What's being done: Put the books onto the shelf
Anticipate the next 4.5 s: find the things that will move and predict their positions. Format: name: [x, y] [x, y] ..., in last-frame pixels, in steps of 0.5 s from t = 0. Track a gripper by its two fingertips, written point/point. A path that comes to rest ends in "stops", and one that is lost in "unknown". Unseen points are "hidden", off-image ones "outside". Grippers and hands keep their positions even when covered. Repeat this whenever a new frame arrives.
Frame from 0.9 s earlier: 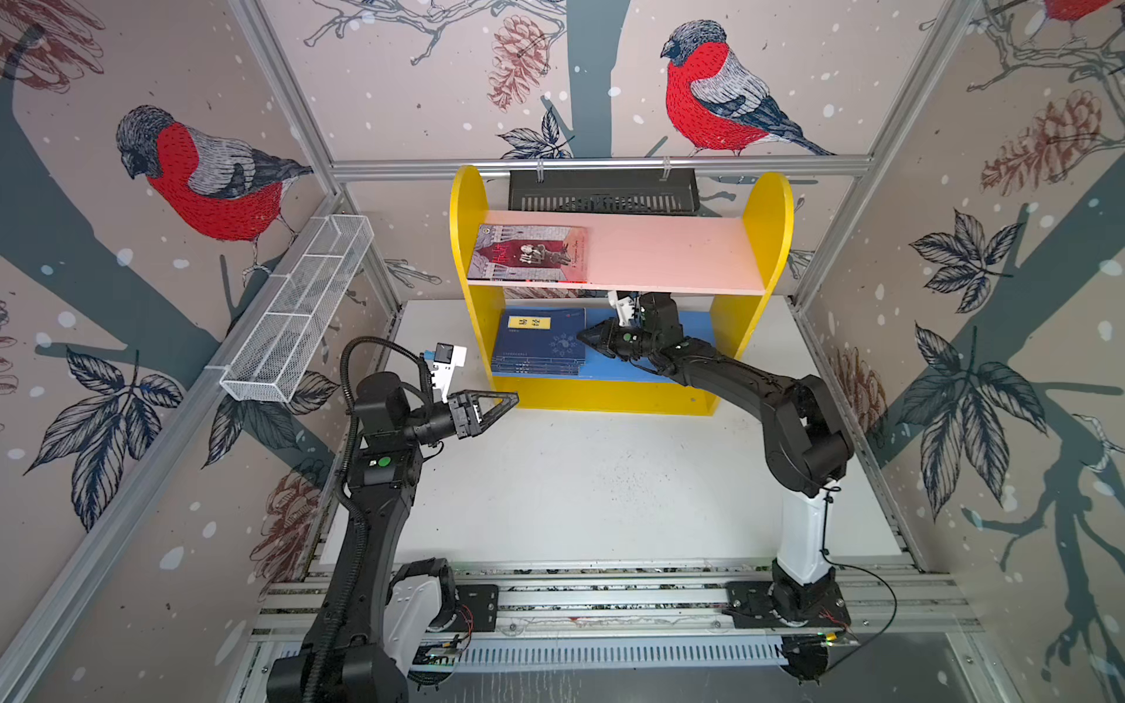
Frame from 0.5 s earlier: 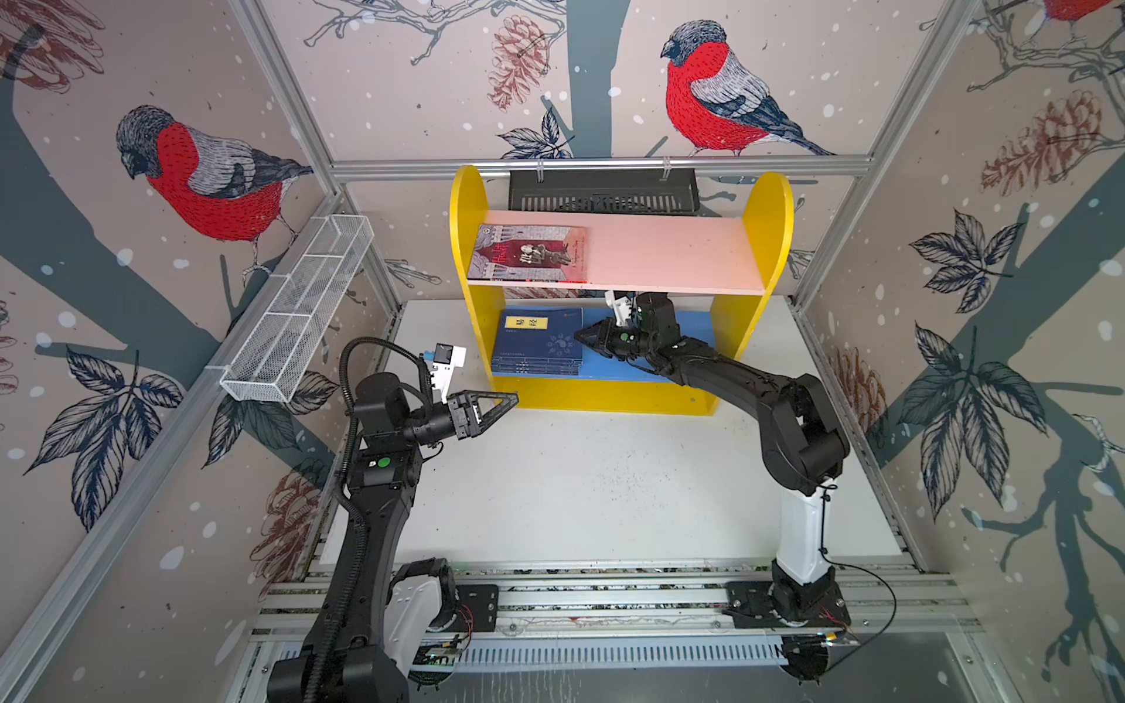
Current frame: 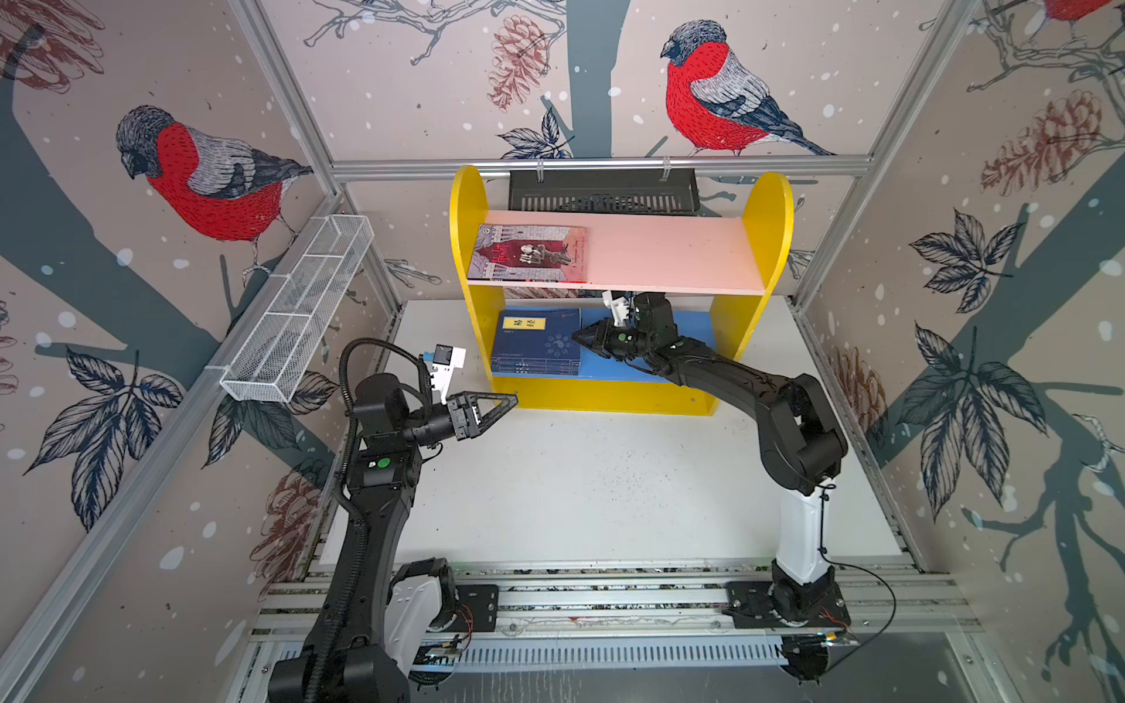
robot's left gripper: [509, 398]/[516, 399] [509, 398]/[515, 399] [508, 398]/[514, 399] [495, 393]/[508, 395] [464, 391]/[491, 387] [426, 401]/[464, 392] [418, 405]/[457, 396] [421, 406]/[459, 397] stops
robot's right gripper: [572, 336]/[574, 338] [571, 336]/[575, 339] [572, 332]/[581, 338] [588, 339]/[599, 346] [587, 368]/[601, 372] [604, 404]/[635, 398] [668, 402]/[710, 396] [748, 391]/[794, 403] [774, 404]/[819, 422] [771, 401]/[815, 418]

